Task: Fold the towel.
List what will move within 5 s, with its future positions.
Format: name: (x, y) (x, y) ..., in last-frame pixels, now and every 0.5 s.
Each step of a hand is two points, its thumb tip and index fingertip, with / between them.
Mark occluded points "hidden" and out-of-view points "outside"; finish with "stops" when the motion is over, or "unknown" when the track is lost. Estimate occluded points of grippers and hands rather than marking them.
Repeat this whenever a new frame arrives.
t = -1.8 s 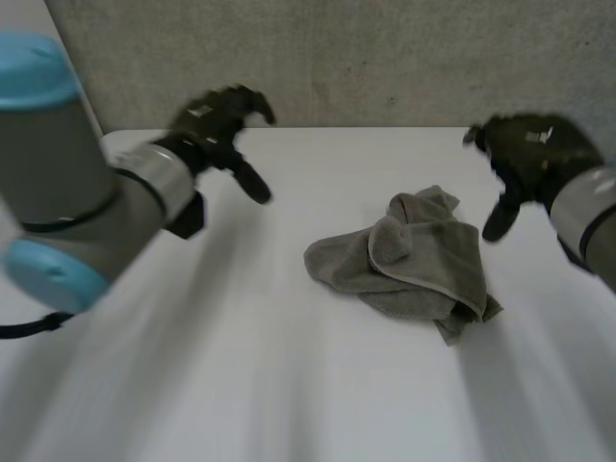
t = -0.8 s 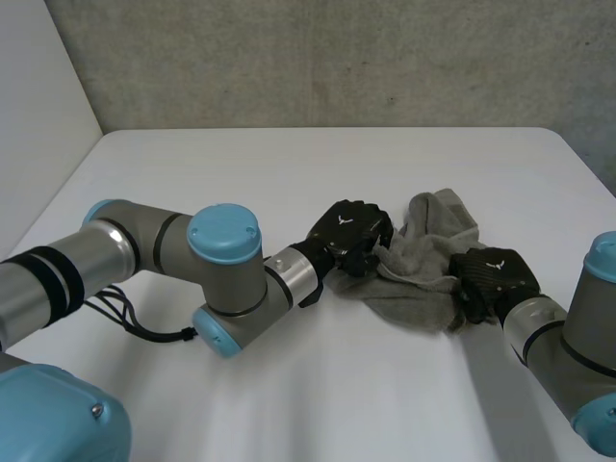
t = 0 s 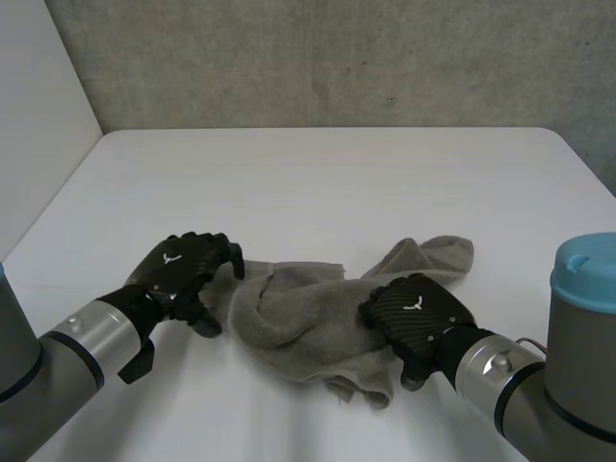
gray towel: (327, 313) (332, 316) (317, 245) (293, 130) (292, 218) (294, 259) (294, 260) stops
left robot hand: (216, 331)/(240, 275) (242, 320)/(264, 270) (211, 210)/(223, 179) (152, 66)/(159, 53) (177, 231)/(183, 214) (195, 312)/(207, 255) (186, 319)/(199, 254) (179, 321)/(191, 257) (180, 324)/(192, 260) stops
right robot hand: (409, 384)/(366, 319) (393, 408)/(354, 329) (389, 244)/(355, 193) outside (364, 298)/(333, 273) (392, 354)/(353, 275) (403, 394)/(368, 313) (400, 404)/(370, 339) (385, 379)/(355, 333) (389, 377)/(356, 339) (441, 330)/(418, 285)

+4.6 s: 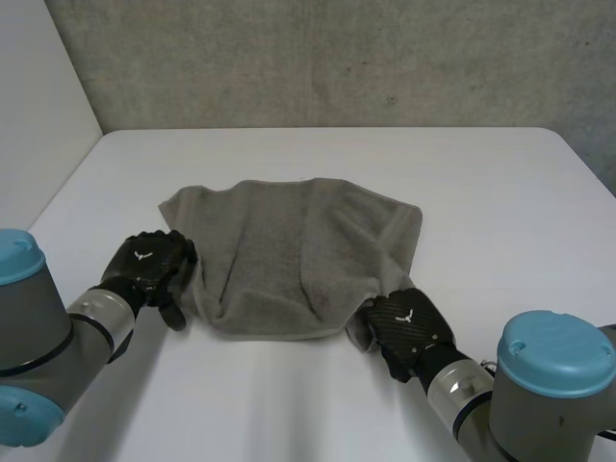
gray towel: (294, 260) (299, 262) (317, 267) (317, 267) (317, 265) (325, 199) (326, 208) (296, 142) (309, 214) (321, 260) (323, 257)
left robot hand: (181, 326)/(193, 261) (182, 329)/(195, 264) (179, 320)/(191, 256) (187, 304)/(214, 246) (192, 271)/(212, 240) outside (98, 116)/(100, 99) (106, 70)/(110, 51) (88, 167)/(92, 152) (128, 211)/(135, 197) (151, 202)/(160, 189)
right robot hand: (397, 373)/(367, 325) (452, 320)/(431, 274) (518, 292)/(500, 258) (513, 299)/(494, 262) (512, 299)/(493, 261) outside (523, 87)/(504, 61) (510, 76)/(488, 52) (563, 167)/(543, 150) (531, 214)/(514, 199) (495, 201)/(483, 186)

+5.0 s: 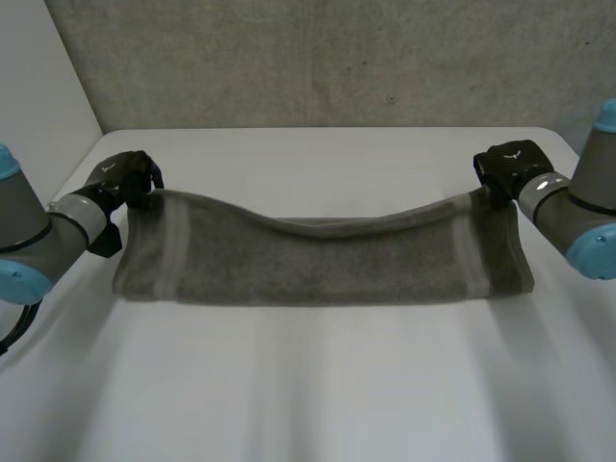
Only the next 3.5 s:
gray towel: (323, 257) (324, 260) (324, 260) (324, 260) (324, 260) (371, 265) (392, 272) (325, 282)
left robot hand: (151, 202)/(160, 189) (165, 207)/(160, 152) (174, 223)/(167, 155) (156, 280)/(167, 218) (164, 284)/(168, 223) (152, 278)/(156, 216) (148, 274)/(151, 210) (170, 276)/(176, 209)
right robot hand: (495, 201)/(483, 186) (500, 175)/(488, 104) (519, 294)/(482, 215) (495, 306)/(470, 250) (494, 295)/(474, 257) (440, 246)/(413, 201) (393, 221)/(359, 168) (377, 279)/(341, 214)

